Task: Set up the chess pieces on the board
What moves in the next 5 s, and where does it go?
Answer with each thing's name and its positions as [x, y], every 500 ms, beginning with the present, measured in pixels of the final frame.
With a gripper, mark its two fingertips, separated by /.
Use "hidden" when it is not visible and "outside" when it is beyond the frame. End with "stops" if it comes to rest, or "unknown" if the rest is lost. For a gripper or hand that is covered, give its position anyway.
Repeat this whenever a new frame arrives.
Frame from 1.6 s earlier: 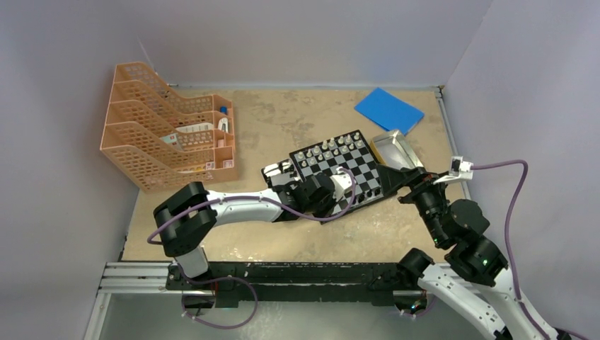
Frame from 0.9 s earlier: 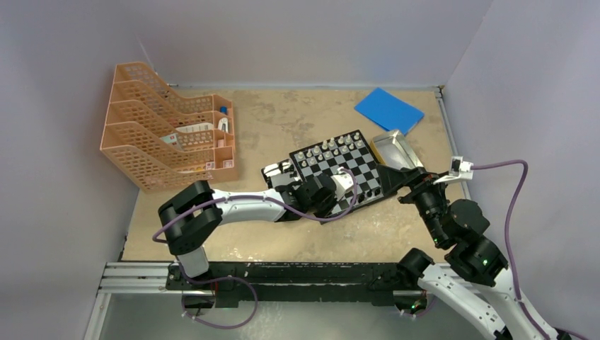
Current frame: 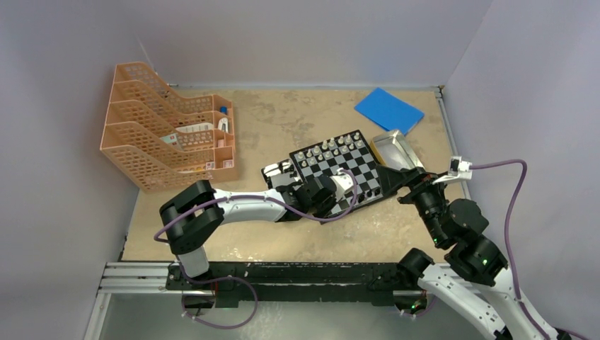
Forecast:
robot's left gripper: [328, 206]/[330, 209] [325, 206]/[329, 211] [315, 181]/[321, 186] [288, 163]/[293, 168] [293, 179]/[295, 185] [295, 181]/[297, 187] [297, 180]/[298, 185] [297, 184]/[297, 185] [294, 180]/[295, 181] [290, 181]/[291, 182] [292, 191]/[292, 192]
robot's right gripper: [377, 165]/[400, 167] [376, 164]/[399, 167] [369, 164]/[392, 166] [366, 165]/[389, 166] [369, 166]/[391, 166] [369, 167]/[391, 166] [369, 167]/[391, 166] [369, 167]/[391, 166] [361, 166]/[383, 165] [323, 175]/[341, 166] [308, 178]/[321, 156]

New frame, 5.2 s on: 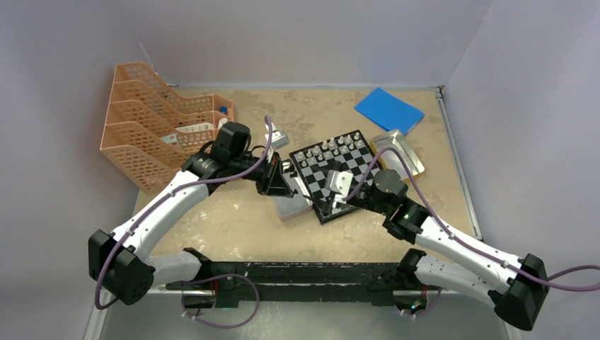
robot's left gripper: [293, 193]/[293, 194] [294, 196]/[294, 197] [295, 192]/[295, 193] [295, 182]/[295, 183] [296, 178]/[297, 179] [318, 170]/[319, 171] [339, 176]/[340, 177] [349, 188]/[351, 189] stops
robot's right gripper: [304, 194]/[311, 168] [293, 204]/[294, 189] [293, 194]/[293, 192] [293, 186]/[294, 184] [292, 191]/[299, 180] [327, 190]/[346, 166] [379, 176]/[397, 159] [390, 177]/[407, 164] [398, 176]/[414, 164] stops

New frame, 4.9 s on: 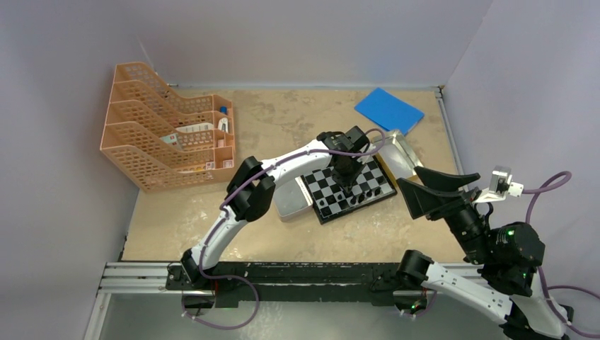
robot's left gripper: [348, 191]/[350, 192] [349, 189]/[352, 192] [349, 190]/[352, 193] [348, 190]/[352, 193] [347, 191]/[350, 194] [348, 192]/[351, 194] [346, 191]/[351, 195] [343, 179]/[353, 186] [292, 146]/[313, 152] [258, 165]/[275, 173] [236, 172]/[255, 182]
robot's right gripper: [398, 176]/[414, 165] [397, 177]/[414, 166] [397, 177]/[413, 166] [397, 177]/[413, 166] [398, 178]/[414, 166] [398, 178]/[414, 166] [397, 178]/[413, 166] [389, 175]/[408, 167] [365, 176]/[385, 173] [306, 179]/[328, 170] [278, 180]/[282, 173]

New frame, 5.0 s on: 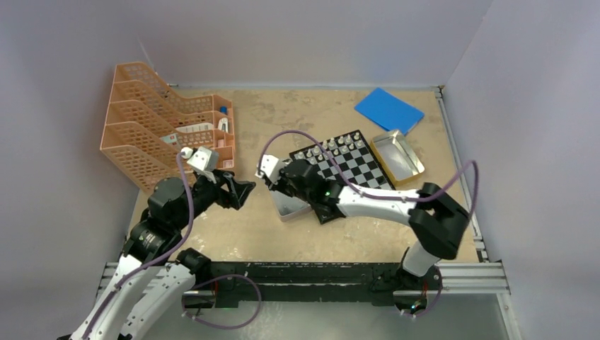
black chess piece: hidden hidden hidden hidden hidden [279, 170] [271, 176] [275, 173] [277, 172] [280, 177] [283, 185]
robot's left gripper: [235, 172]/[254, 182] [219, 172]/[240, 180] [211, 172]/[233, 179] [212, 172]/[234, 179] [213, 172]/[234, 179] [221, 174]/[236, 179] [254, 178]/[265, 184] [271, 170]/[280, 178] [277, 170]/[281, 175] [280, 178]/[282, 181] [283, 189]/[284, 193]
robot's right gripper: [276, 179]/[280, 172] [283, 175]/[284, 171] [286, 177]/[286, 173] [291, 176]/[290, 172] [288, 174]/[288, 174] [279, 164]/[279, 164] [273, 173]/[273, 173] [276, 166]/[276, 166] [277, 167]/[277, 167] [278, 174]/[279, 173] [289, 182]/[292, 176]

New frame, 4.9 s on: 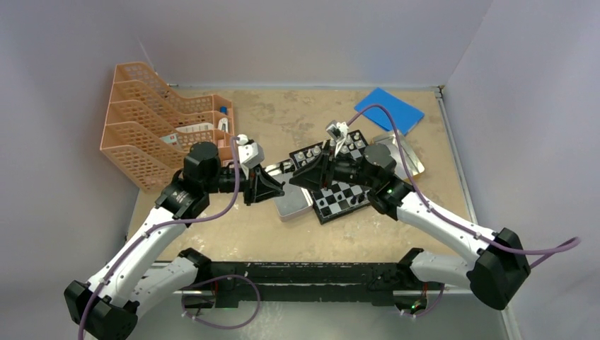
black chess piece: [283, 184] [284, 190] [283, 191] [285, 179] [297, 165] hidden hidden hidden [355, 193] stops
robot's left gripper: [283, 187]/[284, 191] [284, 192]/[285, 196] [285, 192]/[285, 196] [284, 192]/[285, 198] [275, 179]/[283, 195] [267, 190]/[277, 203] stops
robot's right gripper: [290, 180]/[292, 175] [287, 186]/[288, 182] [285, 188]/[285, 186] [284, 190]/[284, 190] [308, 158]/[308, 158] [345, 159]/[345, 159] [359, 175]/[359, 175] [360, 183]/[360, 183] [360, 184]/[360, 184] stops

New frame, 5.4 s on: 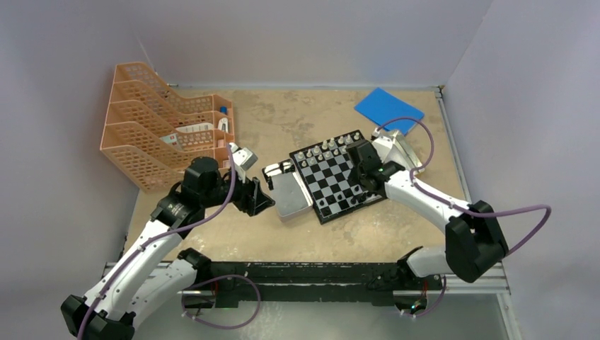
robot's left gripper: [262, 190]/[274, 201] [262, 191]/[274, 201] [262, 191]/[274, 202] [260, 185]/[272, 192] [279, 170]/[285, 174] [288, 167]/[293, 173] [290, 166]/[293, 173] [290, 167]/[293, 173] [290, 169]/[292, 173] [290, 173]/[291, 175] [285, 182]/[286, 183]
robot's right gripper: [355, 173]/[360, 175] [361, 184]/[369, 188] [358, 186]/[366, 190] [361, 178]/[369, 182] [353, 157]/[365, 158] [356, 159]/[367, 158] [360, 159]/[371, 157] [363, 158]/[374, 156] [362, 158]/[373, 156] [360, 160]/[372, 157] [356, 163]/[366, 160]

